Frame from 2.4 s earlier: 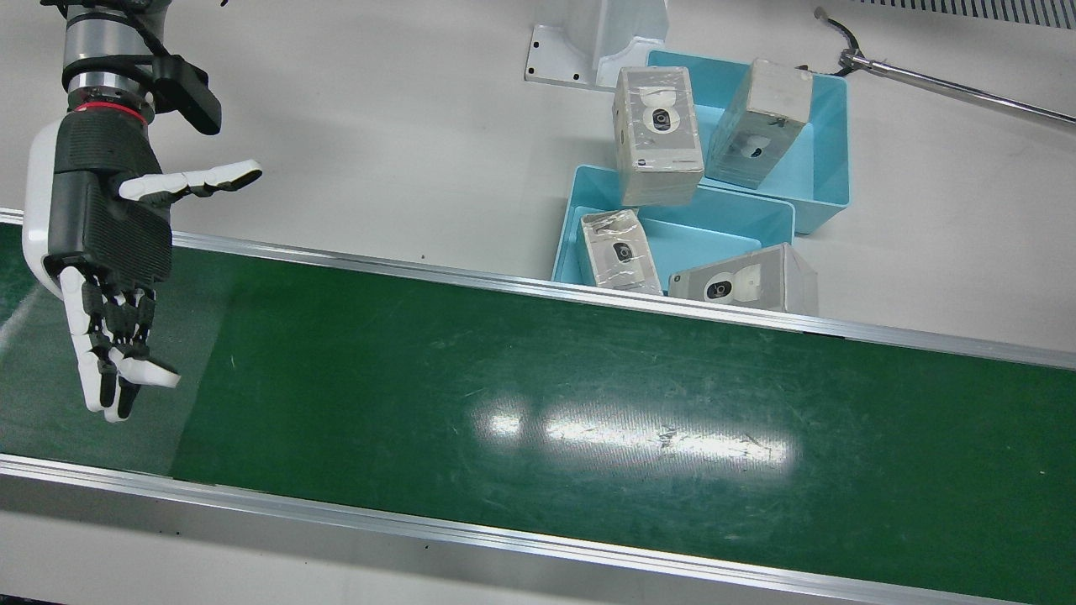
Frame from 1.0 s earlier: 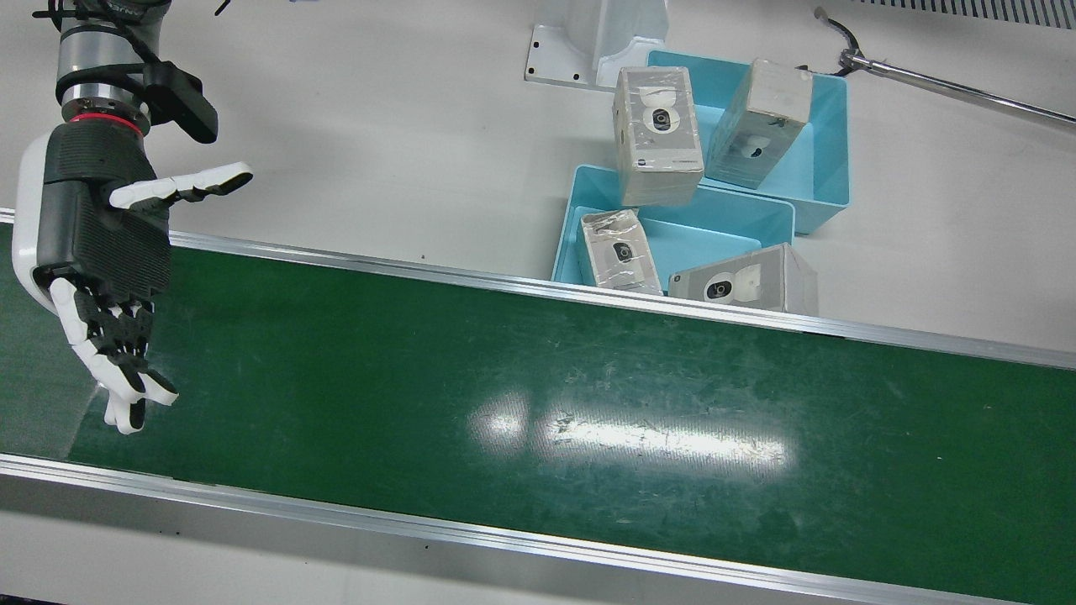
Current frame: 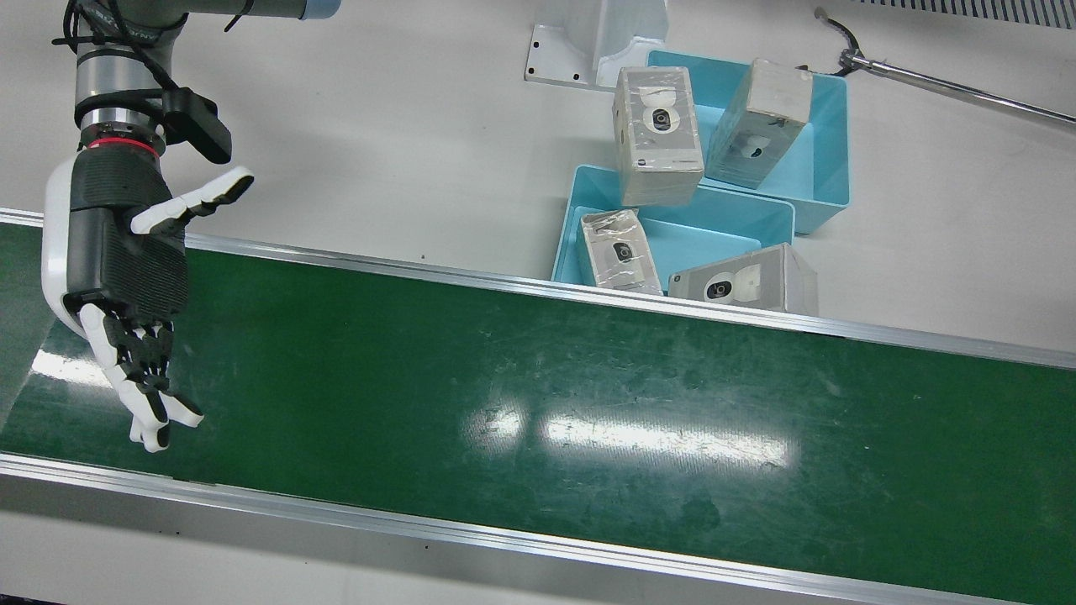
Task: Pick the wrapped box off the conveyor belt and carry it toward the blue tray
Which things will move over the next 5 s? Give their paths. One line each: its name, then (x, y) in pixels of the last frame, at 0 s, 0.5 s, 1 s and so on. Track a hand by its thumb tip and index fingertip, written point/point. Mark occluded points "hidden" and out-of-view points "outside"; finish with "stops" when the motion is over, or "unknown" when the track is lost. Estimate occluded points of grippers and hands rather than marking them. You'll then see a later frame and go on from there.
plastic-wrapped white box: hidden hidden hidden (1074, 469) (1070, 465) (1062, 459) (1040, 452) (1017, 444) (989, 437) (952, 431) (910, 425)
black and white robot hand: (250, 175)/(200, 418) (205, 166)/(145, 425) (137, 153)/(77, 440) (105, 158)/(39, 435) (77, 148)/(17, 421) (54, 134)/(4, 405) (41, 120)/(5, 394) (29, 107)/(6, 383) (89, 120)/(57, 391) (210, 153)/(159, 408) (331, 180)/(285, 412)

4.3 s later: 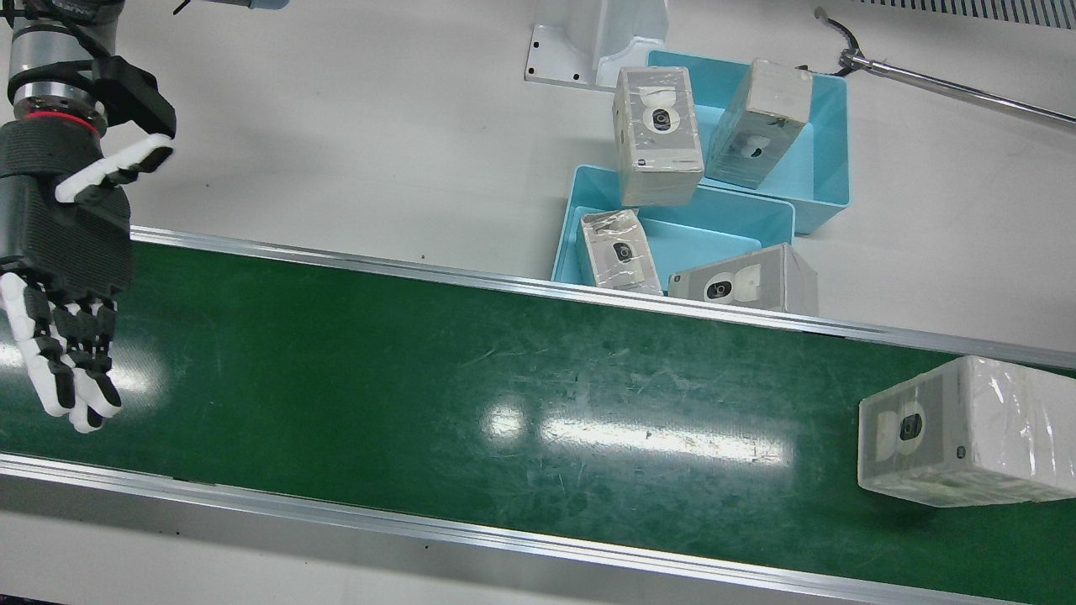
plastic-wrapped white box: (967, 434) (924, 427) (882, 420) (840, 415) (798, 409) (756, 403) (713, 397) (670, 390) (628, 384) (586, 377) (543, 371)
black and white robot hand: (170, 145)/(118, 407) (291, 171)/(243, 411) (412, 198)/(368, 415) (428, 196)/(394, 412) (443, 194)/(418, 410) (459, 195)/(438, 413) (476, 199)/(454, 421) (493, 203)/(470, 430) (515, 221)/(485, 446) (518, 255)/(507, 455) (519, 289)/(530, 463)

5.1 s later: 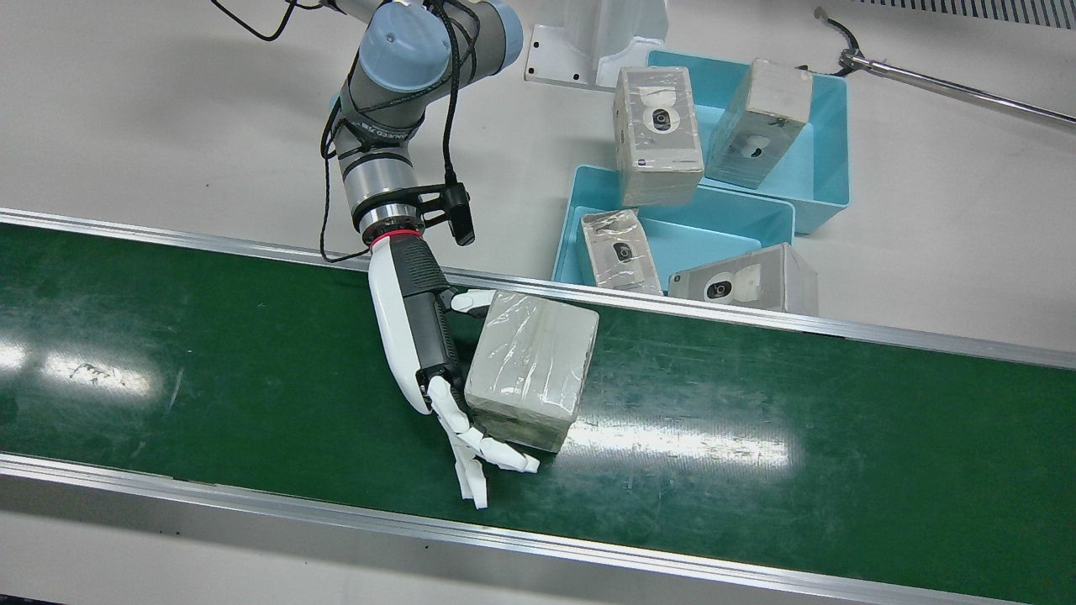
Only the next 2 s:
plastic-wrapped white box: (531, 370) (545, 325) (590, 264) (643, 198) (676, 156)
black and white robot hand: (519, 299)/(536, 465) (524, 270)/(546, 390) (572, 205)/(591, 338) (632, 131)/(645, 291) (669, 84)/(679, 262)

